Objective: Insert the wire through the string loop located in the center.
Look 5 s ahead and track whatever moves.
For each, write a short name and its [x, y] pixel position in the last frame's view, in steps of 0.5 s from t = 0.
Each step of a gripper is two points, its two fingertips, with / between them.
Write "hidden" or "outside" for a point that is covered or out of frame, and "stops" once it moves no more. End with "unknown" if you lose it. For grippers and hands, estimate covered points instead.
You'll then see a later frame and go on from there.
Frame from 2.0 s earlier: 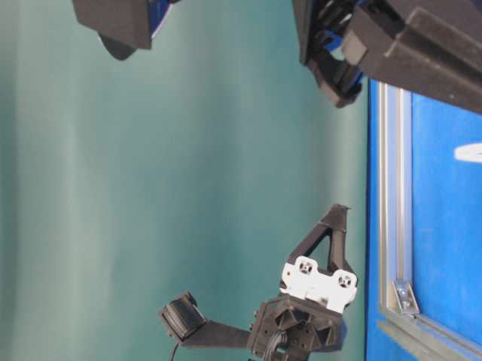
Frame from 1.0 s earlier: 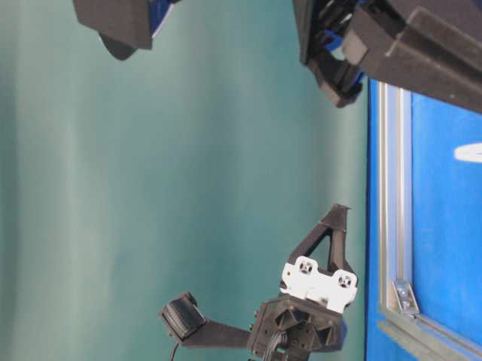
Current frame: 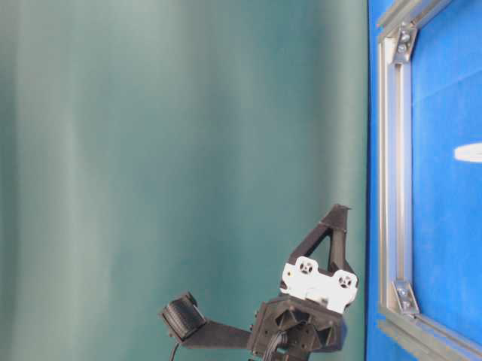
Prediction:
black USB wire: hidden hidden [476, 77] [475, 78] [474, 78] [474, 80] [473, 81] [473, 81] [473, 92] [476, 138] [480, 180]
right gripper: outside outside [469, 39]/[477, 32] [467, 40]/[476, 33] [467, 41]/[475, 33] [465, 42]/[474, 35] [464, 44]/[473, 35] [464, 44]/[473, 35] [465, 56]/[474, 48] [471, 110]/[480, 103] [476, 159]/[480, 150]

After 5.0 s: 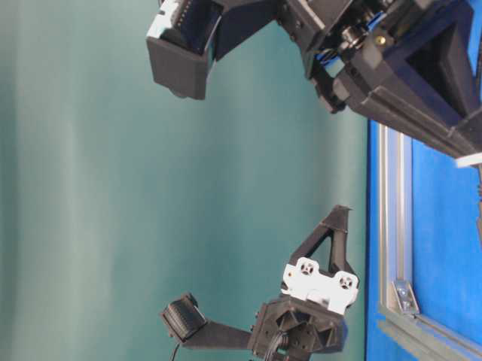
black USB wire: [480, 180] [480, 180] [480, 180] [480, 180] [480, 180] [480, 180] [480, 180] [480, 180] [480, 181] [480, 194] hidden
left gripper: [350, 209]/[346, 207] [374, 206]/[370, 204] [415, 203]/[409, 199] [453, 207]/[439, 202] [480, 214]/[447, 207] [480, 216]/[457, 208] [480, 218]/[480, 207] [480, 218]/[480, 207] [480, 218]/[480, 207] [480, 229]/[480, 223] outside

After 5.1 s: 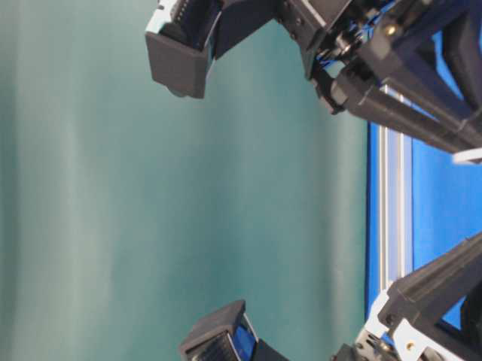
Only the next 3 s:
right gripper: [474, 155]/[480, 146] [471, 154]/[480, 124] [475, 150]/[480, 115] [479, 147]/[480, 109] [479, 147]/[480, 109] [480, 147]/[480, 109] [463, 148]/[480, 109]

